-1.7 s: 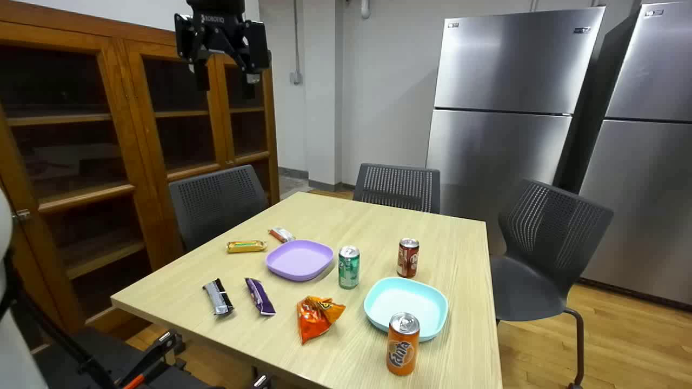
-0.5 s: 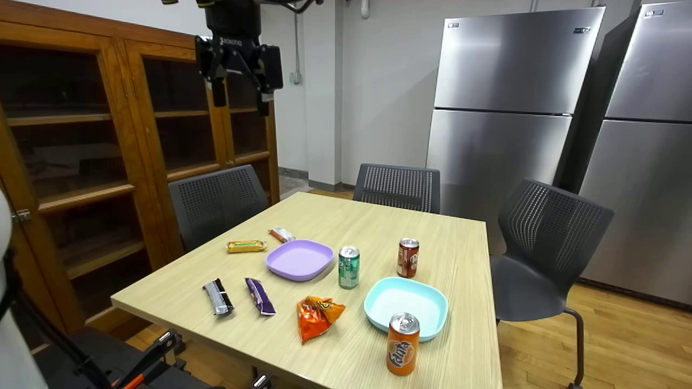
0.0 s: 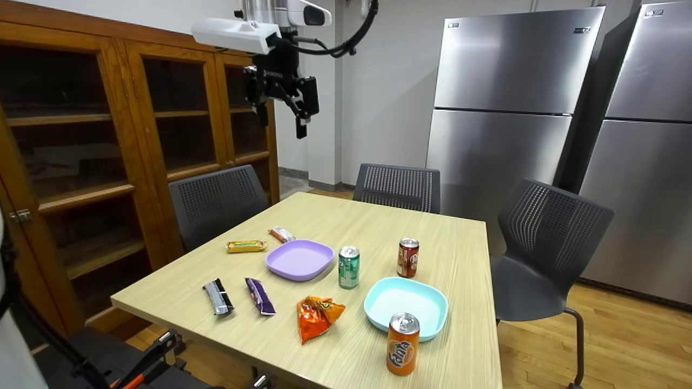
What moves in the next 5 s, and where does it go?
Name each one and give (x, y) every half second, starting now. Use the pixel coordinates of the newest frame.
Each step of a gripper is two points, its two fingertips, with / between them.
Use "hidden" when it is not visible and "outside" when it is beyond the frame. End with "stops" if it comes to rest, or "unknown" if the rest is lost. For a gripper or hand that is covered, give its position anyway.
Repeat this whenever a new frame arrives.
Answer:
gripper: (303, 137)/(266, 128) (333, 155)/(299, 145) (356, 171)/(325, 159) (365, 180)/(336, 167) (365, 181)/(336, 168) (378, 194)/(353, 180) (393, 207)/(370, 193) (406, 215)/(385, 202) (416, 226)/(396, 213) (421, 237)/(403, 224) (424, 248)/(407, 234)

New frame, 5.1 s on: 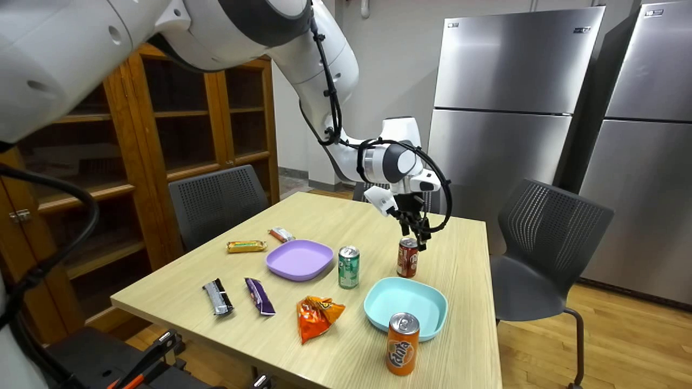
dark red Dr Pepper can: (408, 258) (408, 258) (408, 258) (408, 254) (417, 249) (419, 259) (421, 270) (422, 280) (423, 285) (424, 288) (425, 292)
gripper: (423, 250)/(406, 237) (422, 256)/(406, 243) (418, 256)/(407, 247) (418, 253)/(408, 244) (427, 245)/(417, 236) (431, 256)/(422, 245) (432, 273)/(424, 261) (434, 281)/(426, 268) (433, 284)/(425, 271) (434, 286)/(426, 274) (436, 289)/(428, 276)

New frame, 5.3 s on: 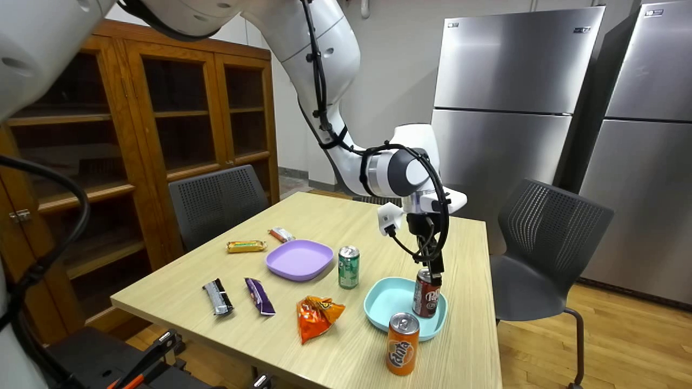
gripper: (438, 286)/(427, 268) (444, 262)/(432, 244) (440, 246)/(420, 231) (433, 250)/(406, 237) (435, 252)/(408, 238) (440, 277)/(412, 259) (431, 303)/(402, 282) (429, 326)/(400, 303) (427, 342)/(400, 317) (420, 348)/(397, 322) (412, 346)/(397, 326)

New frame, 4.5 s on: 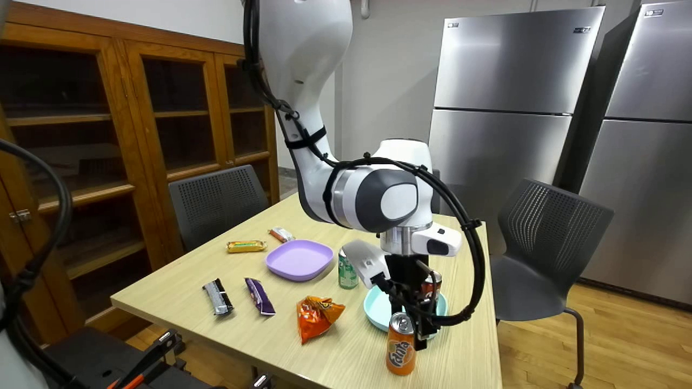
orange Fanta can: (402, 344) (402, 343) (401, 333) (397, 311) (394, 289) (392, 274) (396, 275) (401, 278) stops
gripper: (421, 348)/(397, 321) (412, 346)/(397, 326) (412, 336)/(396, 317) (413, 310)/(395, 294) (403, 287)/(385, 274) (404, 270)/(386, 260) (407, 272)/(389, 262) (413, 274)/(393, 264) (419, 258)/(393, 246) (410, 239)/(382, 230) (410, 239)/(381, 230)

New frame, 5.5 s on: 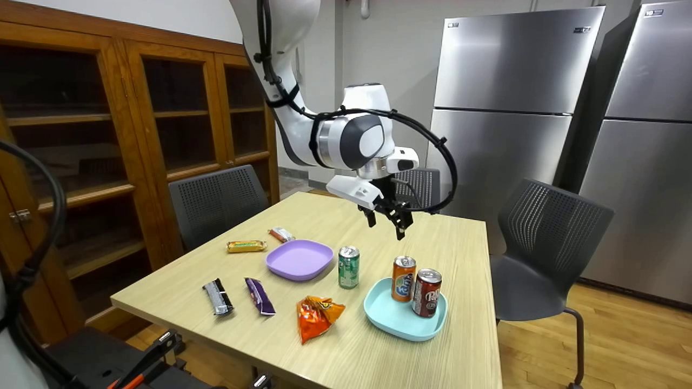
green soda can: (348, 267) (348, 267) (348, 267) (348, 267) (348, 267) (346, 266) (345, 262) (353, 263) (367, 269) (380, 275) (389, 282)
gripper: (401, 238)/(373, 227) (378, 238)/(352, 228) (366, 249)/(340, 239) (364, 256)/(337, 246) (362, 260)/(339, 252) (357, 263)/(339, 257) (357, 254)/(338, 248) (367, 258)/(346, 251) (384, 270)/(363, 261) (397, 274)/(376, 263) (406, 278)/(385, 266)

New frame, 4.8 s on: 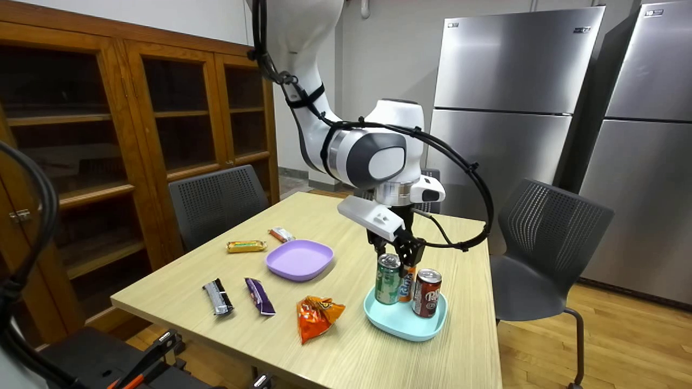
green soda can: (388, 279) (391, 286) (394, 293) stops
gripper: (403, 276)/(382, 264) (407, 283)/(387, 271) (408, 289)/(388, 278) (414, 289)/(386, 274) (419, 271)/(386, 259) (403, 248)/(370, 238) (384, 240)/(351, 232) (379, 240)/(346, 233) (376, 240)/(344, 233) (355, 232)/(323, 226) (325, 224)/(293, 221)

